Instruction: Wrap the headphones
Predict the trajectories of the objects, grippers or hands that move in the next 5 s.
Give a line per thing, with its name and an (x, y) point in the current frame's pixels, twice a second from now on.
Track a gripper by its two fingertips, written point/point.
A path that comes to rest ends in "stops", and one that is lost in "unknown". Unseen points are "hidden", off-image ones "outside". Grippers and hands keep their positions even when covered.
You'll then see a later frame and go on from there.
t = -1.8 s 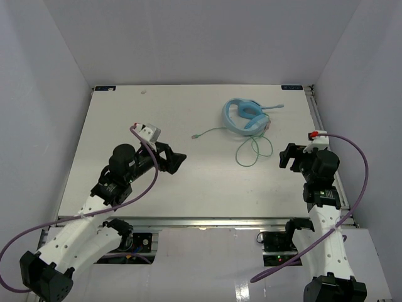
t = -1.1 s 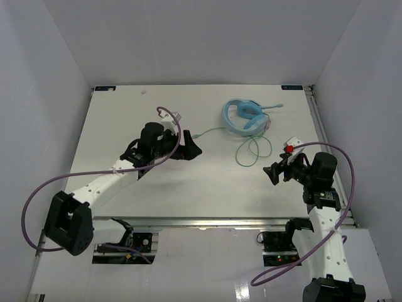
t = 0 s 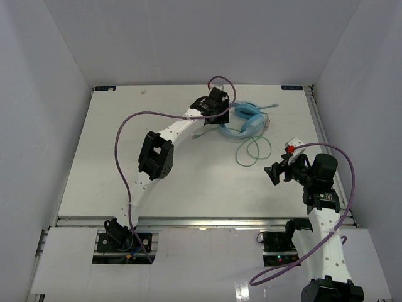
light blue headphones: (244, 120) (245, 120) (245, 123) (215, 109) (195, 116) (194, 126) (194, 121) (186, 108) (187, 92) (193, 126) (188, 152)
green headphone cable: (246, 143) (246, 143) (243, 147) (234, 142) (226, 146) (224, 151) (223, 149) (220, 145) (221, 135) (223, 138) (222, 144)
robot's left gripper: (214, 121)/(226, 121) (218, 118)/(230, 119) (221, 117)/(227, 117) (208, 128)/(210, 127) (167, 121)/(169, 120) (168, 133)/(169, 132) (171, 130)/(173, 129) (164, 119)/(166, 118) (155, 102)/(157, 100) (180, 139)/(183, 140) (166, 131)/(169, 132)
robot's right gripper: (265, 167)/(281, 156) (265, 167)/(281, 156) (266, 167)/(282, 155) (264, 171)/(279, 157) (257, 162)/(266, 142) (232, 171)/(232, 150) (223, 175)/(221, 153) (226, 176)/(226, 175) (232, 146)/(232, 146) (249, 106)/(249, 106) (254, 110)/(254, 110)

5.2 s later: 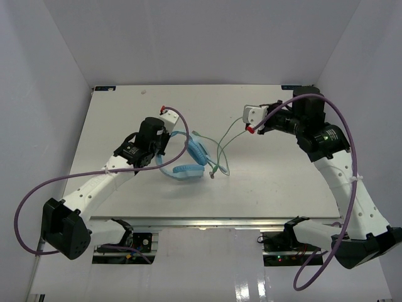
light blue headphones: (184, 157) (177, 154) (197, 177) (215, 172) (228, 130) (229, 94) (219, 64) (195, 48) (201, 114) (210, 139) (219, 157)
green headphone cable: (222, 147) (227, 148) (229, 148) (229, 152) (232, 154) (230, 139) (222, 117) (209, 114) (232, 135) (246, 154) (239, 154)
robot's left gripper: (160, 140)/(162, 141) (149, 137)/(152, 138) (175, 152)/(177, 153) (197, 146)/(199, 148) (204, 100)/(206, 100) (204, 86)/(206, 86) (190, 70)/(192, 69) (160, 59)/(163, 58) (164, 115)/(167, 114) (186, 130)/(188, 131) (201, 138)/(203, 139)
robot's right gripper: (249, 109)/(249, 109) (251, 116)/(251, 116) (245, 107)/(245, 107) (239, 130)/(239, 130) (228, 145)/(227, 141) (224, 153)/(221, 140) (222, 174)/(218, 161) (221, 175)/(221, 175) (236, 127)/(236, 127) (246, 124)/(246, 123) (242, 127)/(242, 126)

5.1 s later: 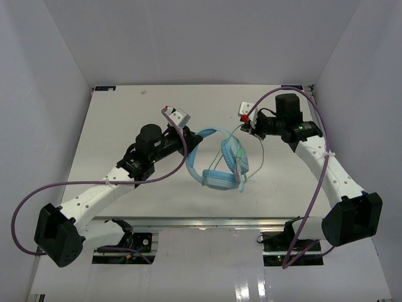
light blue headphones: (220, 161) (225, 130) (219, 90) (201, 67) (201, 107) (212, 152) (220, 169) (216, 169) (211, 164) (203, 152) (203, 143)
green headphone cable: (237, 154) (226, 142) (220, 107) (207, 94) (203, 115) (215, 152) (222, 169) (219, 168) (214, 159) (207, 147) (206, 138)
robot's left gripper: (201, 137)/(203, 138) (203, 111)/(205, 112) (187, 84)/(190, 84) (167, 73)/(169, 72) (171, 111)/(173, 111) (194, 140)/(196, 141) (201, 150)/(203, 151) (196, 153)/(198, 154) (188, 149)/(190, 149) (179, 144)/(181, 145) (171, 138)/(185, 137)
robot's right gripper: (240, 129)/(240, 128) (222, 156)/(221, 148) (215, 167)/(213, 160) (216, 168)/(216, 168) (227, 137)/(227, 137) (234, 135)/(234, 135) (234, 143)/(234, 142) (229, 149)/(229, 144) (237, 147)/(238, 135) (246, 158)/(253, 140) (250, 168)/(262, 149)

